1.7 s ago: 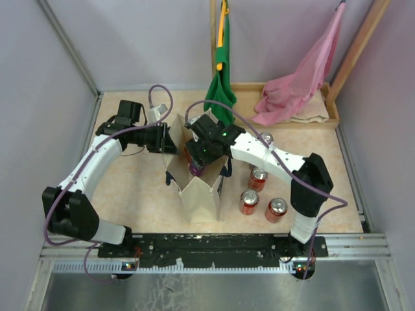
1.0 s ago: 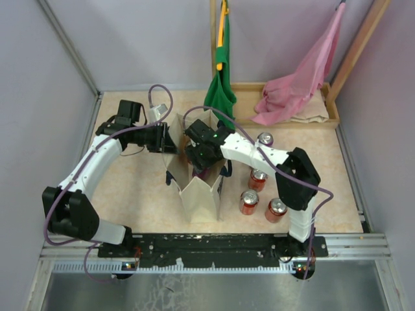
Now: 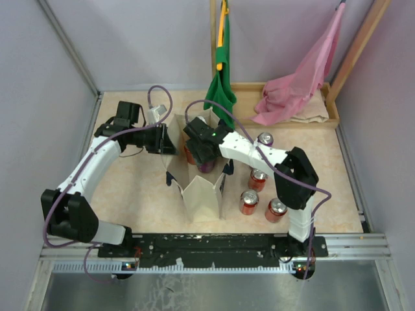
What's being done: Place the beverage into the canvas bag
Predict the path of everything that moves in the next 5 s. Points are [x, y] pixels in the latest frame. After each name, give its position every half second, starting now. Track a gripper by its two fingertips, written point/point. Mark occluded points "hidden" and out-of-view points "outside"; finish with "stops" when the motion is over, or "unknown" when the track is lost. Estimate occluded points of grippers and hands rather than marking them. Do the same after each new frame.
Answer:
robot's right gripper: [201, 160]/[215, 153] [197, 157]/[211, 150] [197, 158]/[211, 151] [195, 159]/[211, 151] [195, 160]/[212, 152] [189, 138]/[209, 131] [229, 109]/[254, 110] [260, 132]/[283, 136] [256, 138]/[278, 142] [257, 144]/[276, 147] [260, 144]/[274, 146]

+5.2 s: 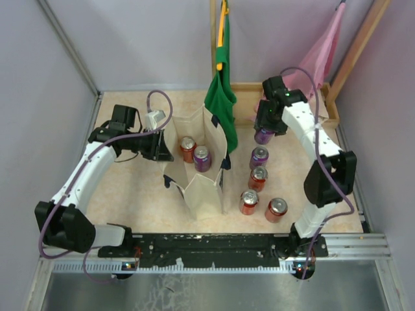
purple soda can: [265, 133] [250, 103] [210, 129] [188, 152] [184, 159] [184, 161] [184, 163] [184, 163] [185, 162] [187, 160] [189, 158]
robot's left gripper: [170, 158]/[174, 159] [170, 158]/[174, 159] [171, 159]/[172, 159] [168, 165]/[168, 165] [168, 164]/[168, 164] [169, 164]/[169, 164] [169, 164]/[169, 164] [168, 164]/[168, 164] [165, 162]/[165, 162] [165, 161]/[165, 161] [166, 153]/[170, 155]
robot's right gripper: [260, 130]/[275, 134] [249, 102]/[265, 106] [196, 138]/[213, 135] [186, 150]/[201, 145] [181, 160]/[195, 153] [180, 164]/[194, 157] [180, 165]/[193, 157] [181, 165]/[193, 155] [181, 164]/[192, 154] [181, 164]/[192, 154] [184, 159]/[196, 149]

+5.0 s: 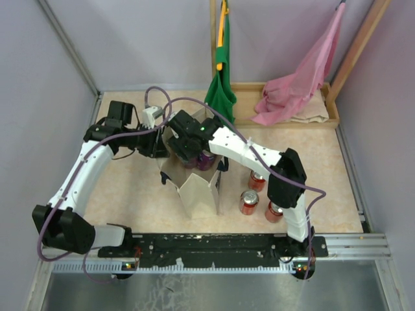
purple soda can: [206, 159] [203, 159] [203, 159] [205, 159] [205, 159] [205, 159] [205, 159] [205, 159] hidden hidden [206, 151]
purple soda can: [189, 157] [187, 159] [186, 160] [187, 162] [187, 162] [191, 169] [196, 178] [196, 178] [195, 178] hidden hidden
robot's right gripper: [184, 159]/[196, 149] [181, 161]/[193, 151] [181, 161]/[192, 151] [183, 164]/[194, 154] [183, 165]/[194, 155] [182, 166]/[195, 153] [183, 164]/[192, 154] [184, 164]/[194, 155] [189, 174]/[200, 165] [188, 184]/[203, 171] [192, 188]/[207, 176]

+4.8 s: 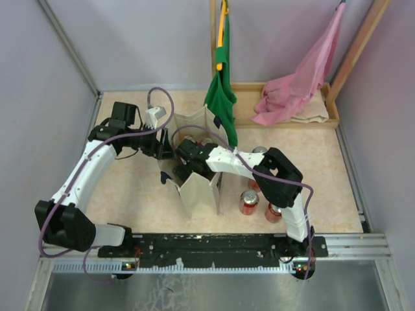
purple soda can: hidden hidden hidden [204, 169] [205, 168] [203, 161] [224, 143] [259, 129] [270, 141] [282, 151] [280, 153]
robot's left gripper: [166, 151]/[177, 156] [166, 152]/[176, 156] [166, 151]/[177, 156] [168, 148]/[178, 153] [168, 144]/[178, 148] [153, 123]/[165, 126] [145, 120]/[157, 120] [147, 120]/[158, 121] [144, 122]/[156, 124] [144, 125]/[156, 127] [143, 127]/[155, 128]
robot's right gripper: [191, 187]/[206, 175] [195, 189]/[206, 179] [197, 185]/[208, 176] [191, 169]/[204, 159] [192, 166]/[205, 156] [190, 160]/[203, 150] [192, 137]/[208, 129] [250, 115]/[269, 114] [267, 131]/[285, 133] [276, 148]/[291, 151] [274, 153]/[289, 155]

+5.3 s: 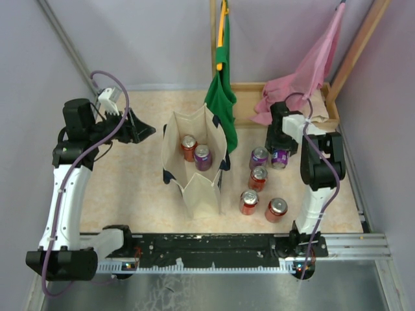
purple soda can: [259, 158] [259, 158] [258, 160] [258, 160] [258, 160] [258, 160] [257, 160] [258, 157] [251, 124] [197, 134] [188, 150]
pink cloth: [300, 81] [300, 81] [300, 81] [301, 80] [305, 71] [304, 75] [303, 77] [302, 78] [301, 79] stops
robot's left gripper: [143, 127]/[155, 129] [143, 127]/[155, 129] [143, 128]/[155, 130] [143, 128]/[155, 130] [143, 128]/[155, 130] [144, 130]/[156, 131] [144, 130]/[156, 131] [144, 130]/[156, 131] [145, 131]/[156, 132] [147, 135]/[158, 137] [142, 137]/[154, 139]
robot's right gripper: [273, 153]/[290, 155] [269, 155]/[289, 159] [269, 153]/[290, 157] [270, 148]/[291, 153] [255, 134]/[277, 137] [251, 156]/[273, 157] [249, 159]/[268, 160] [252, 157]/[267, 157] [247, 118]/[265, 120] [195, 133]/[214, 129] [182, 149]/[198, 142]

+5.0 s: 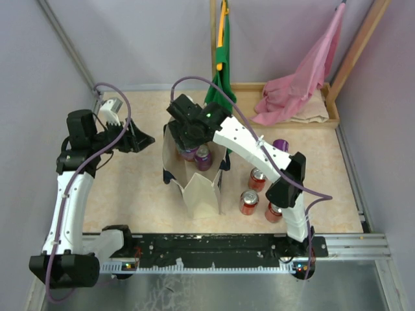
purple soda can: [188, 150] [187, 152] [186, 159] [187, 162] [187, 164] [190, 164] [196, 164] [201, 164] [186, 157] [185, 160] [185, 162]
robot's right gripper: [182, 149]/[198, 142] [181, 153]/[196, 146] [180, 161]/[195, 153] [180, 163]/[194, 156] [182, 167]/[196, 159] [183, 166]/[197, 158] [191, 169]/[205, 162] [194, 169]/[209, 162] [179, 157]/[194, 150] [180, 161]/[194, 154] [180, 165]/[192, 155]

